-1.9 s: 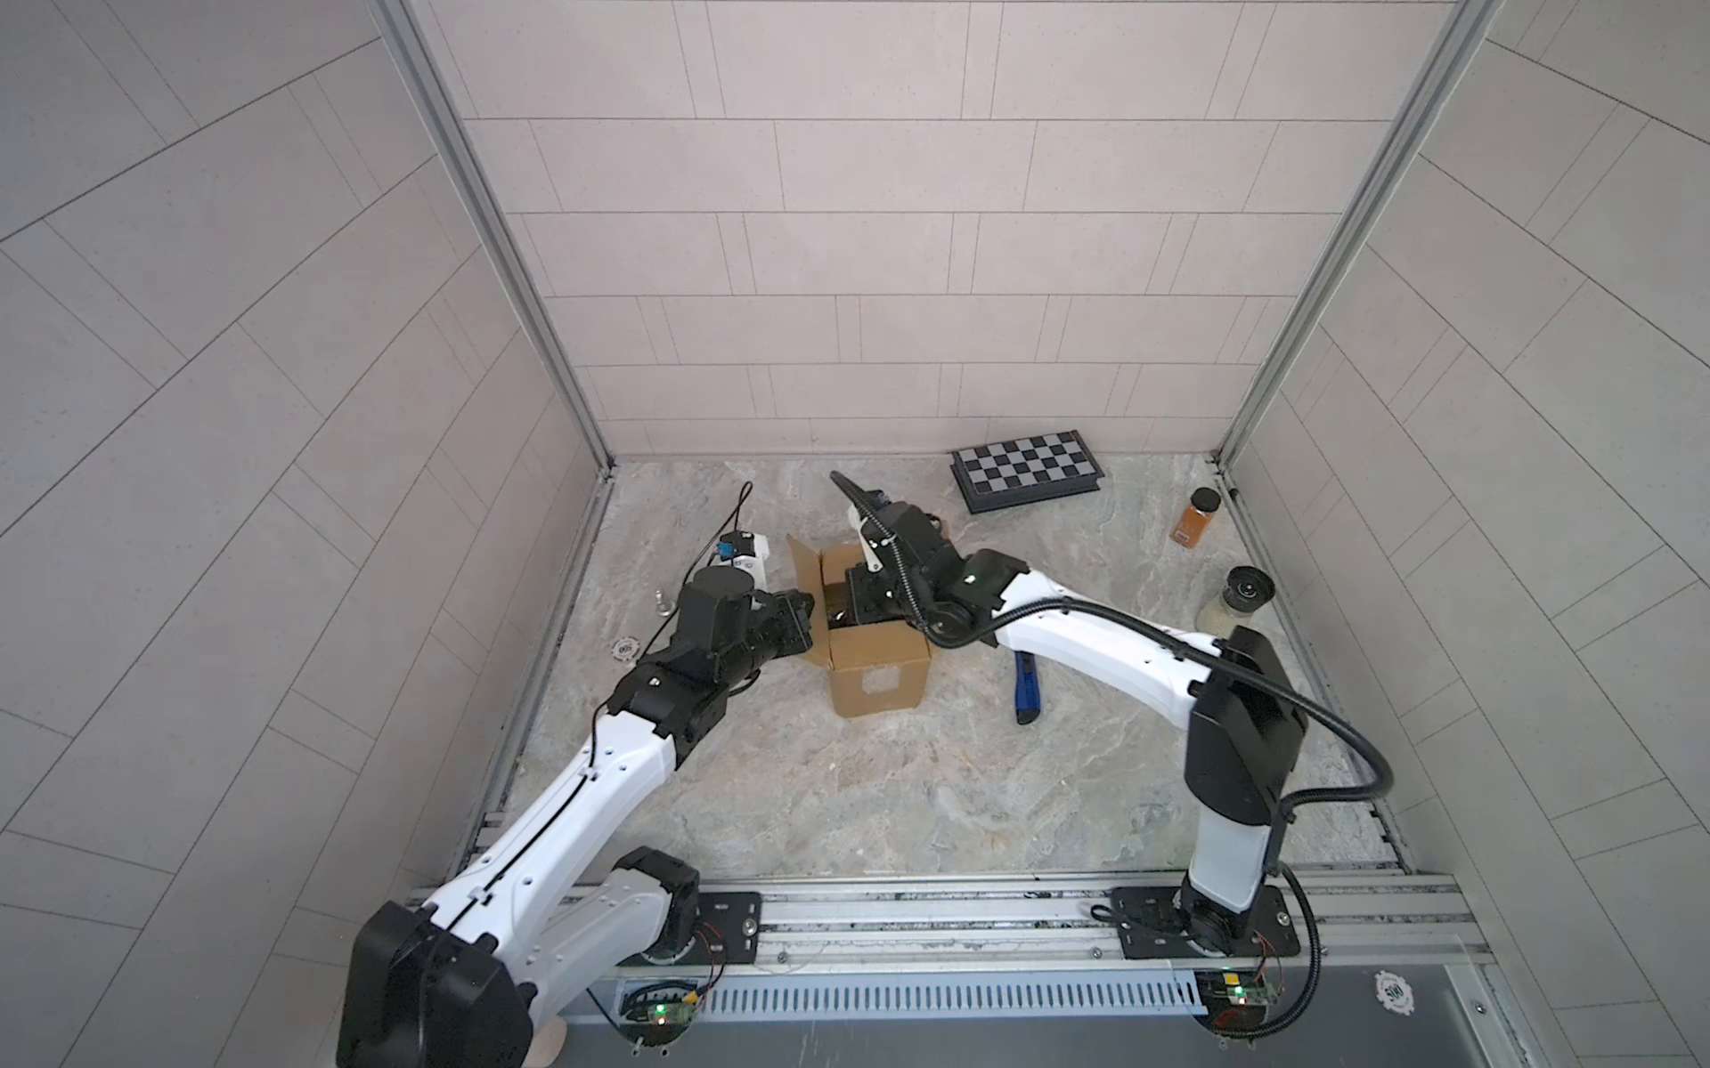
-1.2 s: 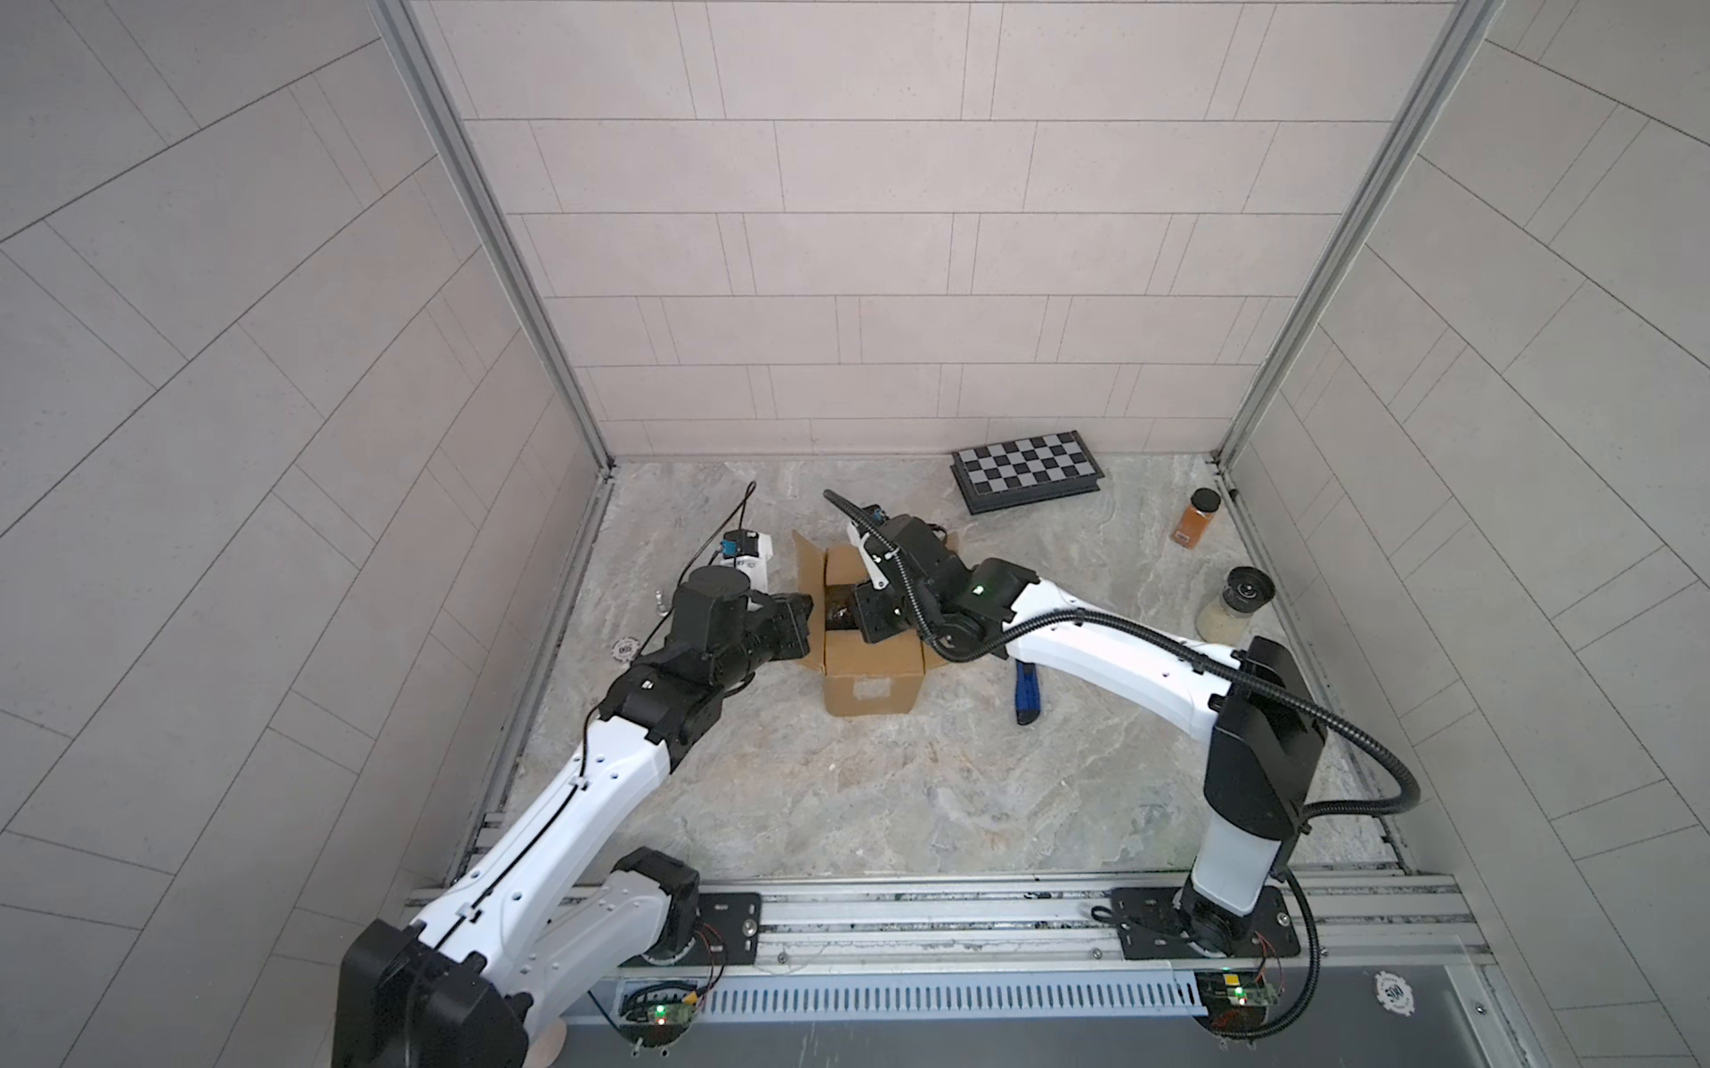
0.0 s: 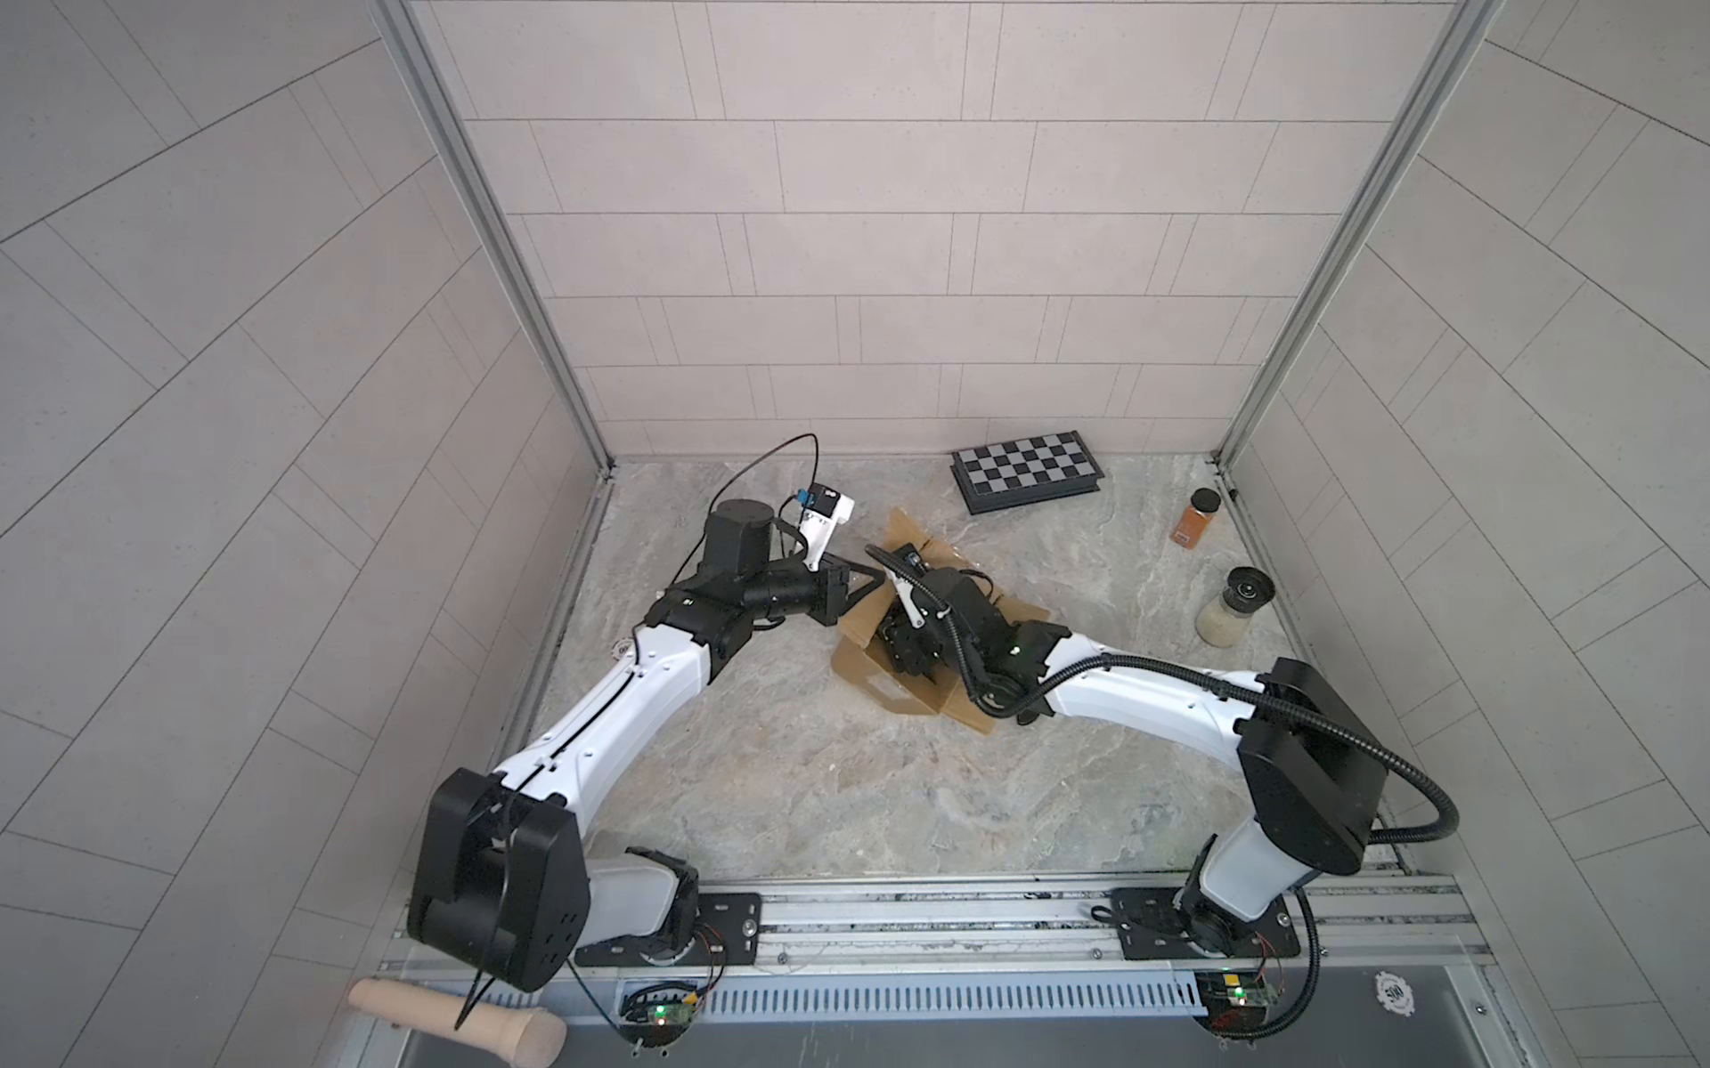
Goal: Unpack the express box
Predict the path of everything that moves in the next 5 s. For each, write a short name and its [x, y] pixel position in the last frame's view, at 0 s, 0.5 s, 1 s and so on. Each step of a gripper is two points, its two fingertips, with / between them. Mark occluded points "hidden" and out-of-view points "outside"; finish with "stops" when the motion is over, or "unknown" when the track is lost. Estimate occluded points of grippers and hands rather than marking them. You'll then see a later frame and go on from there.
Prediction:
brown cardboard box: [922, 630] [921, 629] [920, 628] [918, 627] [912, 625] [904, 625] [894, 627] stops
left gripper: [882, 571]/[882, 579] [878, 572]/[878, 580] [874, 573]/[874, 581] [871, 575]/[871, 583] [866, 577]/[866, 585] [853, 582]/[853, 590] [835, 594]/[835, 602] [826, 598]/[826, 608] stops
right gripper: [890, 657]/[906, 627] [888, 655]/[904, 626] [886, 653]/[902, 624] [885, 651]/[901, 622] [888, 651]/[900, 622] [876, 648]/[886, 618] [864, 642]/[871, 610] [855, 633]/[859, 604] stops

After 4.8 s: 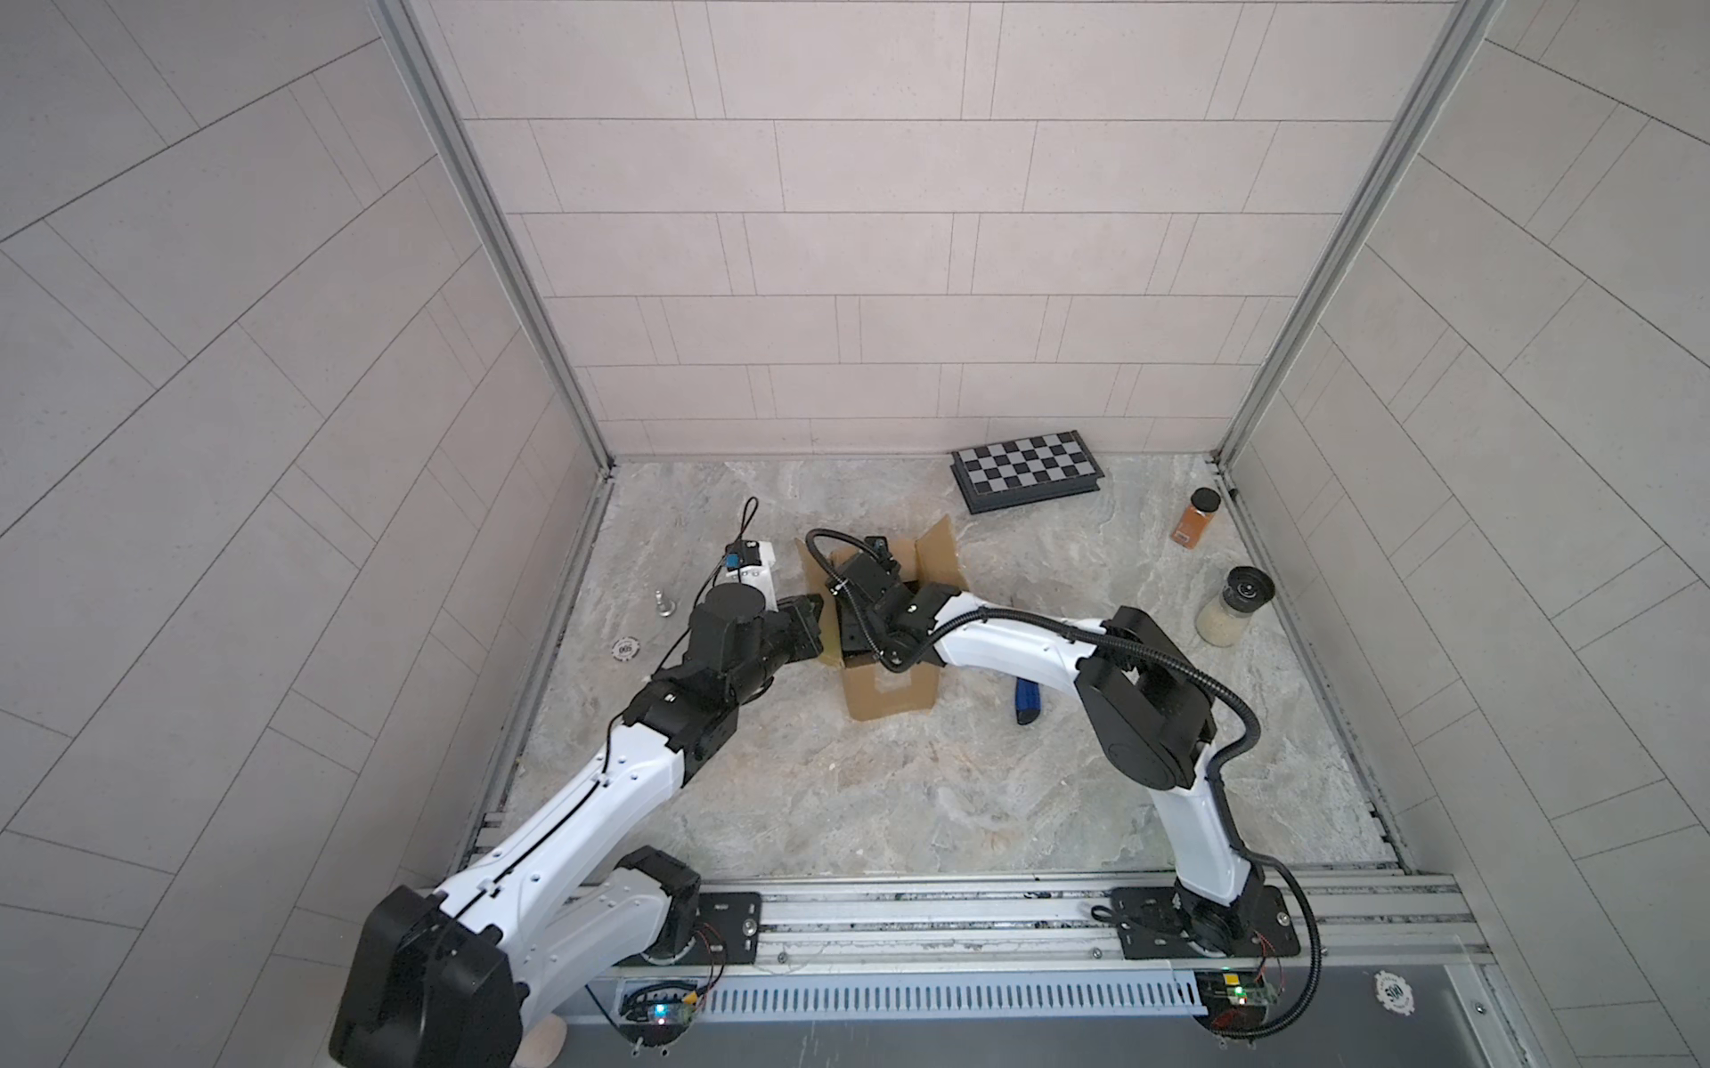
brown cardboard box: [887, 625] [878, 628] [871, 630] [875, 629] [879, 627] [879, 630] [864, 634] [858, 638] [860, 644] [860, 646] [876, 652]
left gripper: [823, 598]/[823, 609] [816, 602]/[817, 612] [807, 603]/[810, 614] [807, 611]/[811, 619] [807, 619]/[812, 625] [804, 627]/[810, 635] [799, 633]/[804, 640] [799, 633]/[804, 638] [790, 630]/[796, 638] [790, 632]/[796, 640] [805, 648]/[810, 654]
right gripper: [855, 646]/[860, 614] [851, 619]/[852, 587] [858, 587]/[855, 555] [855, 630]/[855, 595] [852, 673]/[855, 635] [847, 673]/[855, 638] [839, 672]/[843, 638] [839, 670]/[836, 638] [828, 637]/[828, 607] [830, 607]/[833, 572] [854, 682]/[855, 647]

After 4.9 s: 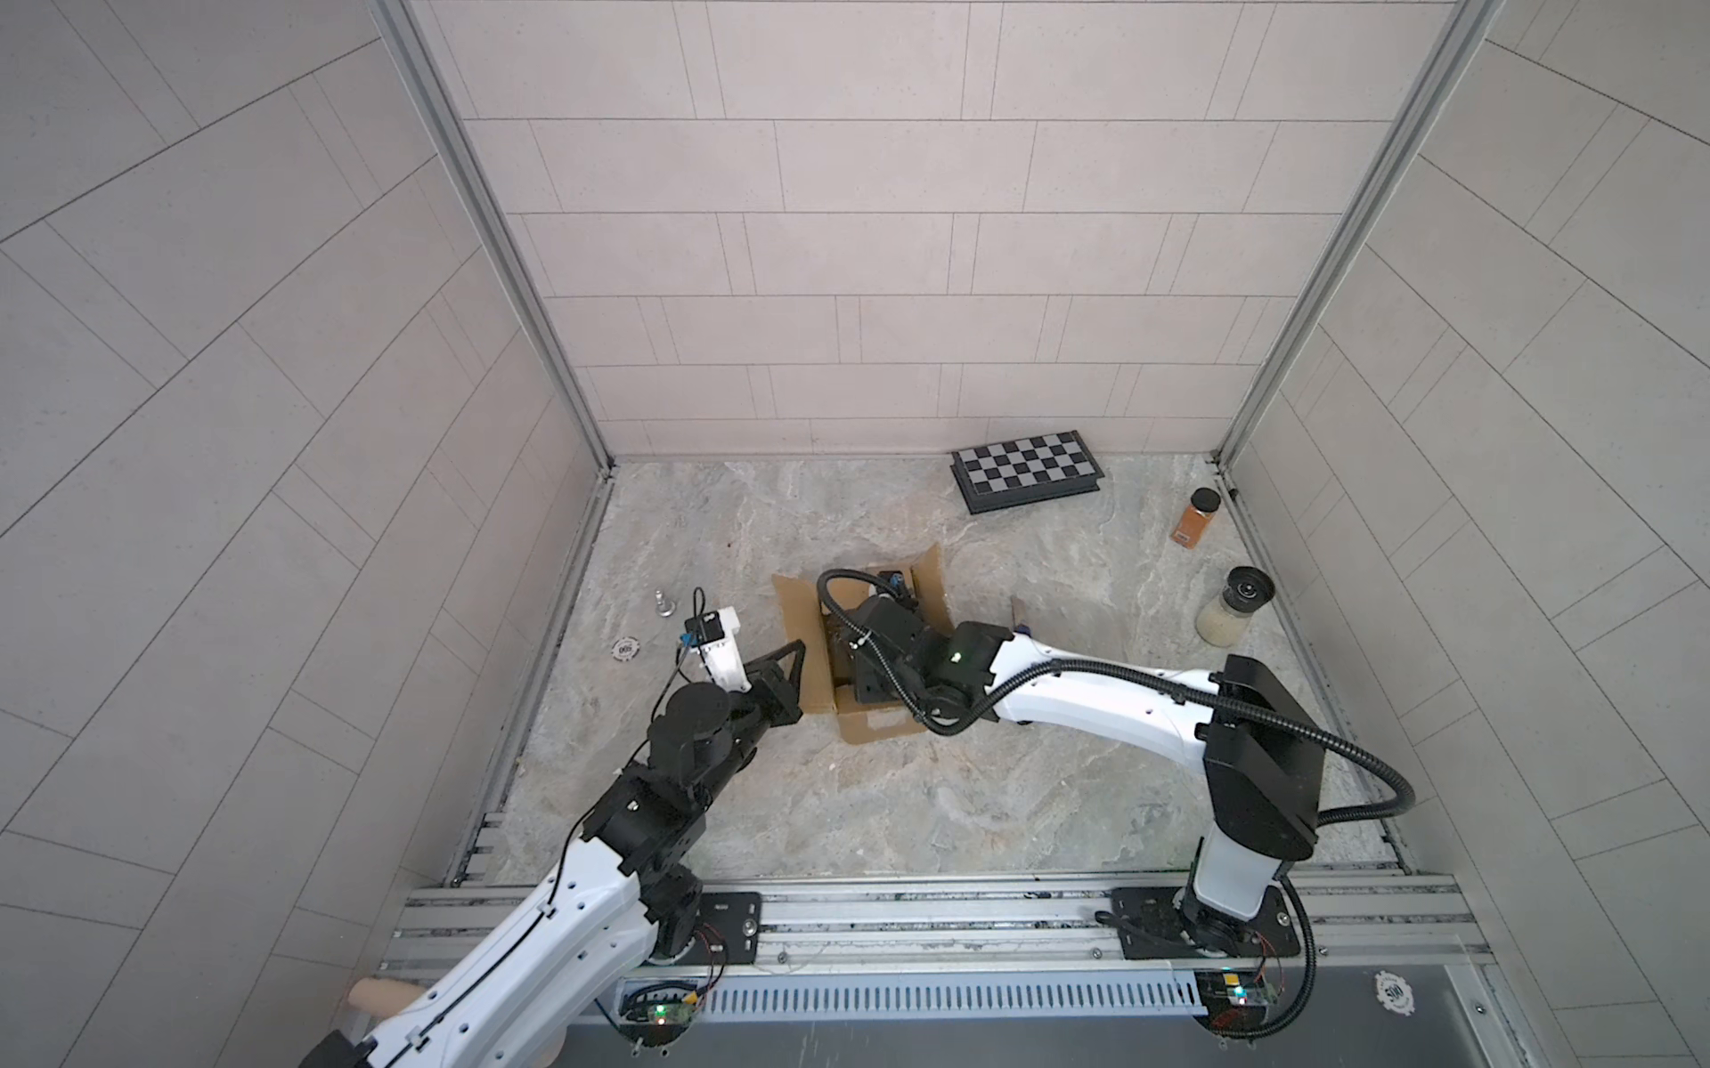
brown cardboard box: [871, 646] [894, 676] [900, 700] [899, 702] [895, 699] [891, 694] [881, 681] [859, 667] [856, 654] [855, 647] [842, 626]
clear bag of red and dark pieces: hidden hidden hidden hidden hidden hidden hidden hidden [831, 634] [859, 595] [967, 520]
left gripper: [799, 641]/[804, 646] [827, 670]/[832, 678] [843, 669]/[845, 679] [835, 676]/[838, 684] [829, 676]/[832, 684] [820, 674]/[823, 682] [816, 666]/[821, 674] [813, 656]/[815, 664] [804, 651]/[806, 659] [797, 645]/[800, 653] [776, 622]/[782, 632]
right gripper: [850, 676]/[850, 641] [869, 708]/[872, 673] [873, 728]/[875, 693] [870, 723]/[869, 688] [867, 723]/[864, 688] [872, 727]/[866, 692] [867, 715]/[857, 683] [845, 689]/[836, 663] [828, 643]/[826, 627] [856, 600]/[856, 584] [966, 531]/[966, 515]

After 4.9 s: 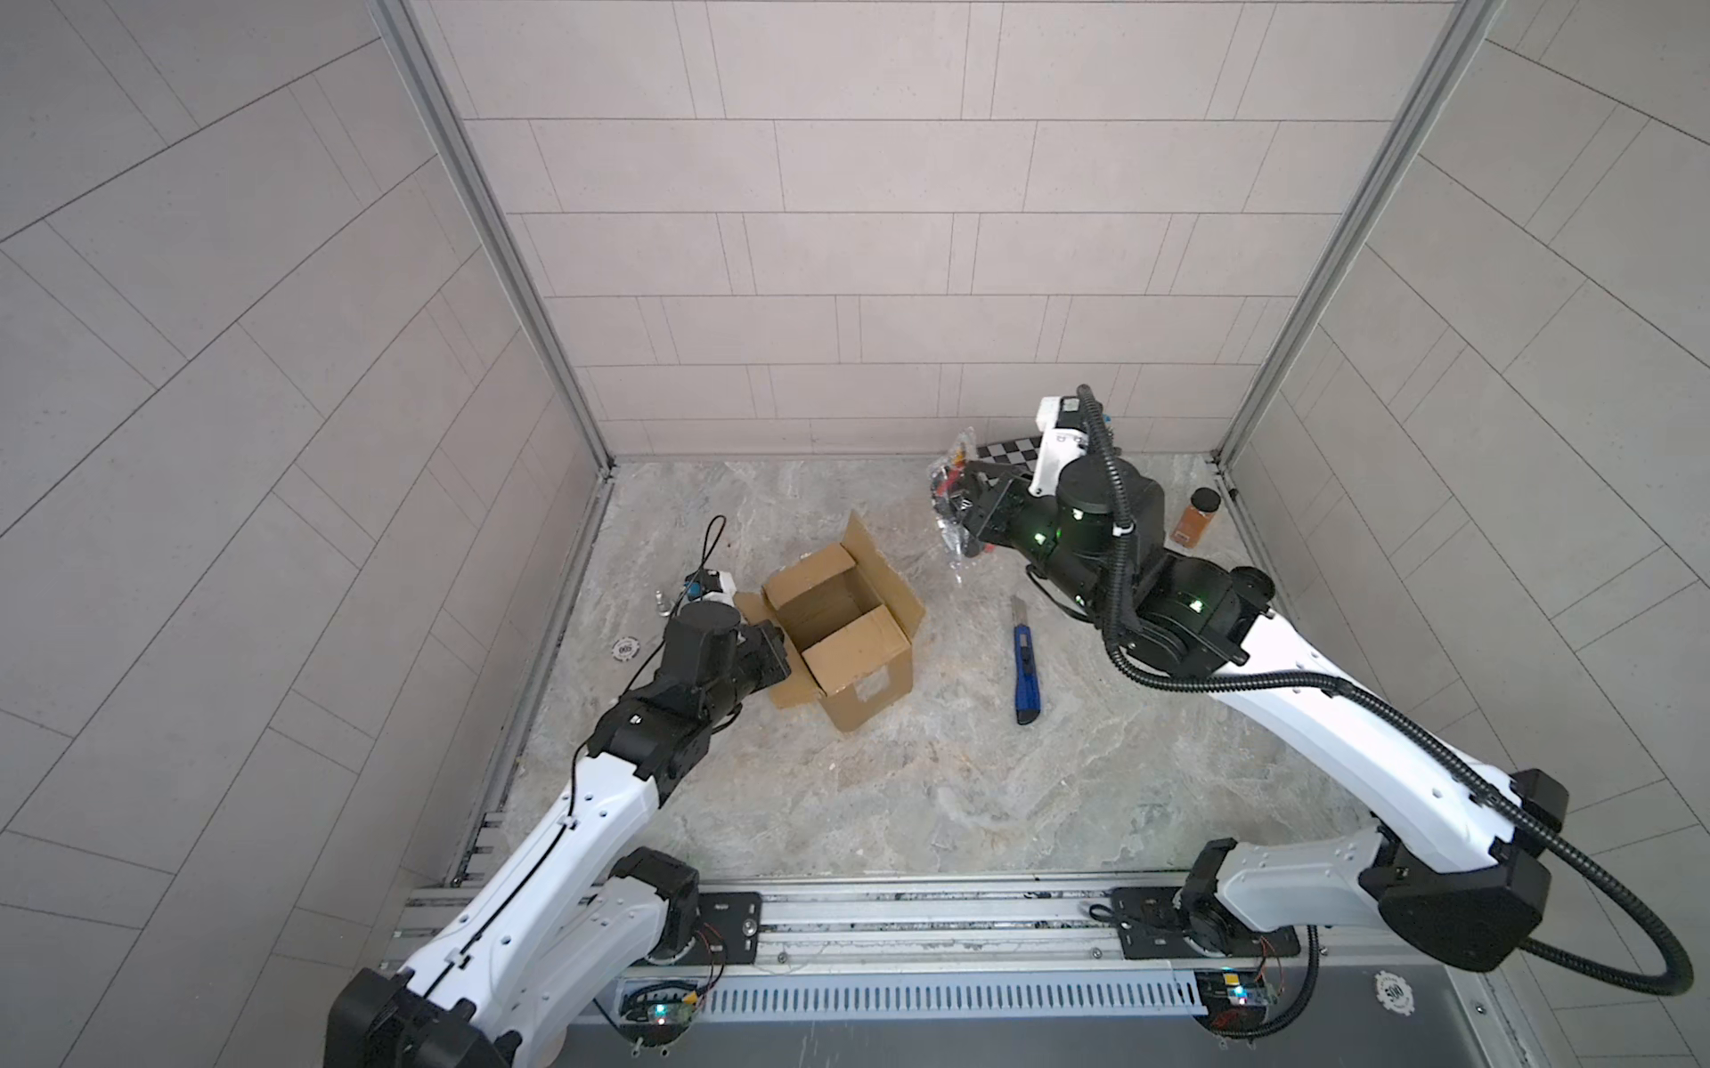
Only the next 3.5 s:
clear bag of red and dark pieces: [962, 497] [986, 614] [968, 635] stops
left gripper: [778, 627]/[783, 638] [769, 598]/[778, 609] [782, 587]/[791, 599] [741, 584]/[776, 583] [644, 615]/[721, 592] [621, 655]/[705, 630] [640, 612]/[717, 592] [647, 593]/[721, 577]
right gripper: [965, 510]/[965, 494] [970, 614]/[972, 598] [951, 633]/[961, 613] [999, 612]/[1047, 596] [1095, 590]/[1191, 592] [1117, 621]/[1211, 626] [1107, 612]/[1190, 615] [1101, 593]/[1184, 595]

